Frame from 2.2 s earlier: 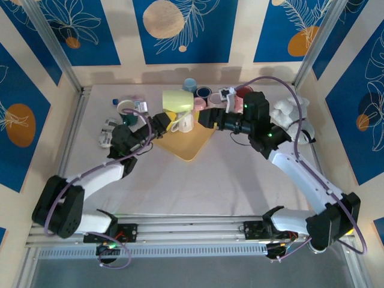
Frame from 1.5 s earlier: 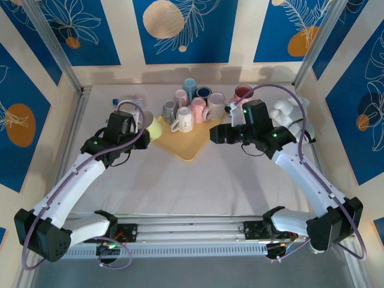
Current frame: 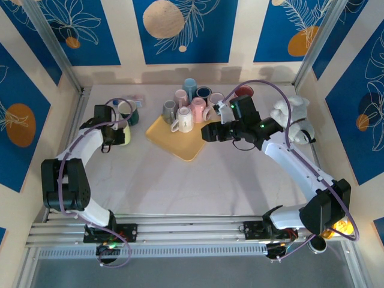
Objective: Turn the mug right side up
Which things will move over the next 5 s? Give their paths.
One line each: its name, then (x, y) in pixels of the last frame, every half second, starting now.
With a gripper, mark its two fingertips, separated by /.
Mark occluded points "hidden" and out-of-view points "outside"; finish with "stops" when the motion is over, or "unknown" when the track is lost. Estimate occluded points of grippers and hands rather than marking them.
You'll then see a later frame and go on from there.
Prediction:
white mug with lettering: (184, 119) (184, 119) (184, 119) (184, 119) (184, 119) (184, 119) (184, 119) (184, 119) (184, 119) (187, 126) (189, 130)
robot's left gripper: (118, 139)/(120, 139) (115, 139)/(123, 139) (118, 133)/(127, 133) (152, 136)/(160, 140) (166, 122)/(173, 127) (171, 119)/(177, 123) (175, 122)/(180, 126) (177, 125)/(181, 128) (179, 127)/(181, 128) (180, 135)/(181, 136) (184, 137)/(185, 139)
robot's right gripper: (202, 134)/(212, 132) (202, 134)/(212, 132) (203, 133)/(213, 131) (205, 132)/(215, 131) (212, 130)/(222, 131) (214, 130)/(224, 131) (216, 130)/(225, 131) (216, 130)/(225, 132) (217, 130)/(226, 132) (219, 130)/(228, 132) (221, 130)/(230, 131)

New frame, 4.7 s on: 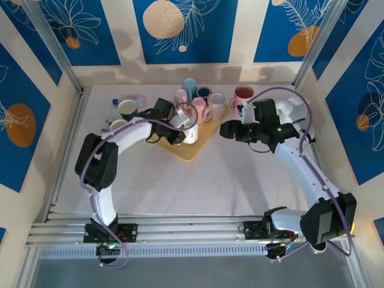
white mug with lettering: (189, 130) (188, 130) (188, 119) (188, 105) (190, 96) (191, 91) (191, 90) (192, 90) (192, 90) (194, 91) (202, 94)
robot's left gripper: (183, 137)/(185, 139) (182, 138)/(184, 139) (182, 129)/(184, 130) (186, 118)/(187, 119) (188, 108)/(190, 109) (190, 104)/(191, 105) (191, 103)/(193, 104) (191, 102)/(193, 102) (188, 103)/(194, 104) (178, 108)/(185, 109) (171, 116)/(179, 118)
robot's right gripper: (220, 131)/(229, 133) (219, 130)/(229, 131) (217, 128)/(223, 131) (213, 129)/(215, 133) (204, 122)/(203, 127) (200, 115)/(197, 120) (195, 109)/(192, 112) (190, 105)/(189, 107) (190, 106)/(189, 107) (196, 106)/(196, 107) (207, 110)/(207, 110)

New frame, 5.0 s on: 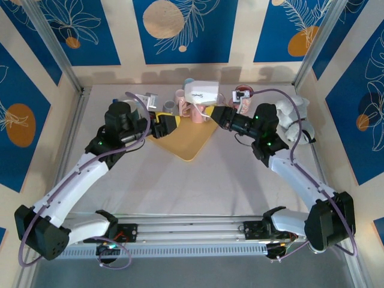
white mug with lettering: (202, 94) (214, 100) (231, 100) (243, 100) (255, 105) (261, 109) (262, 110) (262, 110) hidden hidden hidden
robot's left gripper: (172, 115)/(179, 118) (168, 120)/(176, 123) (167, 122)/(175, 126) (168, 129)/(176, 133) (168, 133)/(176, 137) (169, 135)/(177, 139) (169, 136)/(177, 140) (169, 136)/(177, 140) (167, 131)/(176, 135) (167, 124)/(177, 124) (167, 119)/(177, 118)
robot's right gripper: (207, 109)/(207, 110) (218, 114)/(219, 115) (232, 113)/(234, 114) (245, 111)/(247, 111) (254, 112)/(257, 112) (261, 115)/(263, 116) (261, 116)/(263, 116) (258, 111)/(268, 113) (244, 112)/(254, 116) (233, 118)/(241, 122) (231, 119)/(239, 123)

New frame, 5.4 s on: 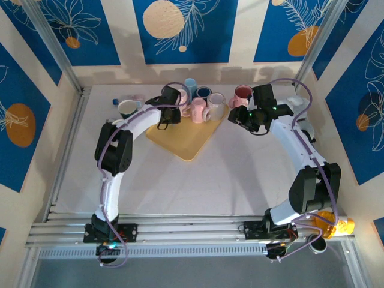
gray mug: hidden hidden hidden (175, 116) (179, 113) (186, 106) (188, 101) (187, 98) (185, 97) (184, 97) (205, 95)
robot's left gripper: (168, 118)/(176, 118) (169, 120)/(173, 120) (170, 121)/(172, 121) (170, 125)/(172, 125) (176, 120)/(178, 119) (185, 114)/(186, 113) (188, 108)/(189, 107) (188, 105)/(188, 104) (187, 107)/(188, 106) (184, 107)/(187, 103) (174, 113)/(178, 110)
robot's right gripper: (231, 119)/(240, 123) (232, 119)/(241, 124) (233, 121)/(242, 125) (227, 123)/(234, 128) (214, 123)/(219, 130) (202, 120)/(204, 127) (195, 115)/(194, 123) (195, 107)/(193, 114) (191, 109)/(190, 112) (190, 107)/(190, 109) (212, 106)/(212, 108)

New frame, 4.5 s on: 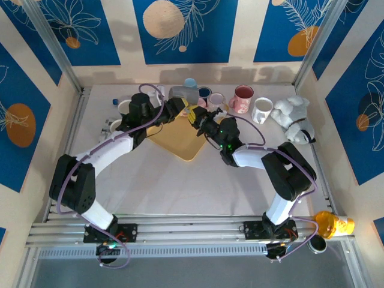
gray mug: (184, 97) (205, 95) (229, 109) (239, 117) (242, 119) (240, 117) stops
robot's left gripper: (184, 107)/(187, 103) (174, 113)/(178, 110) (168, 124)/(175, 126) (168, 131)/(175, 133) (166, 134)/(173, 136) (165, 134)/(172, 136) (166, 131)/(174, 136) (196, 115)/(204, 118) (203, 115)/(212, 116) (202, 115)/(212, 116) (207, 113)/(215, 115)
robot's right gripper: (190, 107)/(190, 109) (211, 106)/(211, 107) (235, 121)/(236, 122) (245, 127)/(247, 126) (246, 127)/(248, 127) (242, 122)/(245, 122) (242, 115)/(252, 115) (239, 126)/(247, 128) (242, 125)/(250, 130) (243, 123)/(250, 127) (244, 122)/(251, 126)

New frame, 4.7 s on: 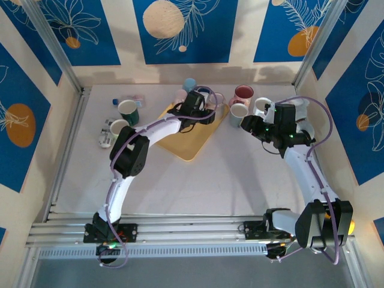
large pale pink mug: (215, 107) (215, 107) (215, 107) (213, 109) (206, 117) (202, 121) (203, 120) (203, 120) (203, 120) (204, 121) (201, 117)
robot's left gripper: (203, 114)/(213, 116) (208, 113)/(216, 115) (208, 113)/(214, 115) (208, 115)/(212, 116) (198, 124)/(202, 126) (192, 131)/(200, 135) (195, 123)/(202, 127) (192, 125)/(199, 129) (195, 122)/(201, 126) (197, 125)/(200, 127) (192, 128)/(196, 130)

